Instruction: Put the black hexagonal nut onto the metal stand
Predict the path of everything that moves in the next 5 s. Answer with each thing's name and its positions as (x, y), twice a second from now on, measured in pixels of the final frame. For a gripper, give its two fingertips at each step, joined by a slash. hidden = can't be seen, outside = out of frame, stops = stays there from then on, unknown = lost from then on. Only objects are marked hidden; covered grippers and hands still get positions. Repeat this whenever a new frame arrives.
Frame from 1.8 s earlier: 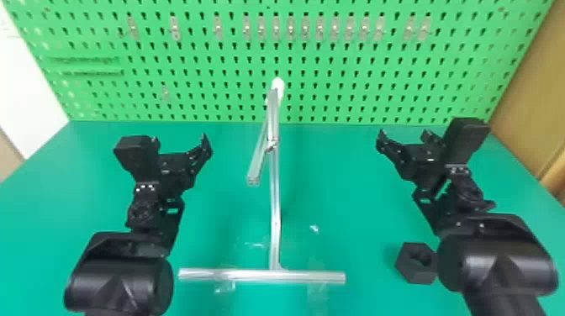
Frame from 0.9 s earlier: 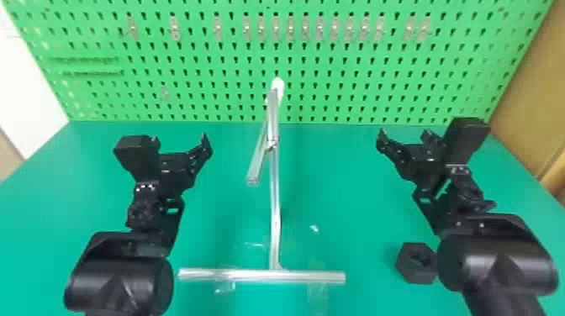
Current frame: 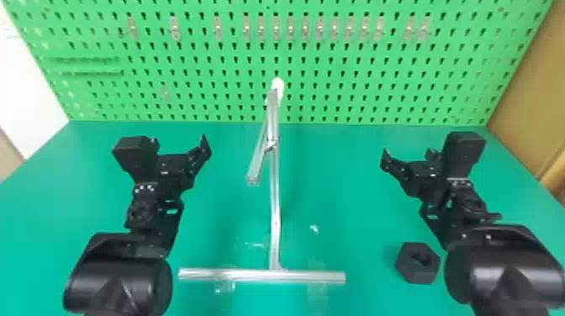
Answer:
black hexagonal nut: (418, 263) (418, 263) (418, 263) (418, 263) (418, 263) (418, 263) (415, 264) (416, 263) (422, 257) (425, 204) (423, 121)
robot's right gripper: (386, 147)/(426, 147) (390, 173)/(429, 171) (401, 201)/(440, 199) (412, 225)/(452, 225) (417, 241)/(457, 241) (415, 251)/(454, 250) (416, 254)/(454, 253) (421, 255)/(440, 255) (427, 253)/(436, 252) (432, 195)/(441, 192) (430, 107)/(439, 103)

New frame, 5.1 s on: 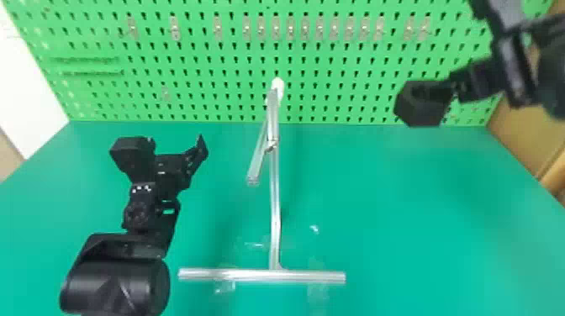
black hexagonal nut: (422, 103) (371, 79) (321, 54) (286, 69) (276, 66) (273, 74) (274, 80) (274, 84) (274, 94) (276, 114) (278, 130)
robot's right gripper: (426, 92)/(435, 88) (373, 42)/(382, 37) (317, 35)/(325, 31) (284, 55)/(291, 52) (274, 53)/(281, 49) (271, 61)/(278, 57) (271, 68)/(278, 64) (272, 72)/(279, 68) (269, 75)/(284, 67) (269, 78)/(299, 60) (289, 21)/(325, 8)

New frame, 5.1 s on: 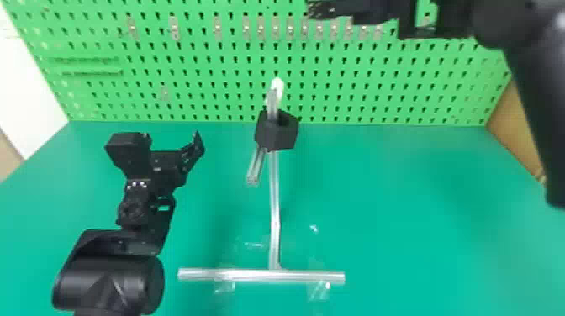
robot's right gripper: (306, 4)/outside (363, 60)/(401, 64) (381, 109)/(426, 110) (385, 126)/(436, 127) (382, 135)/(432, 136) (380, 138)/(425, 140) (377, 142)/(422, 143) (376, 139)/(420, 140) stops

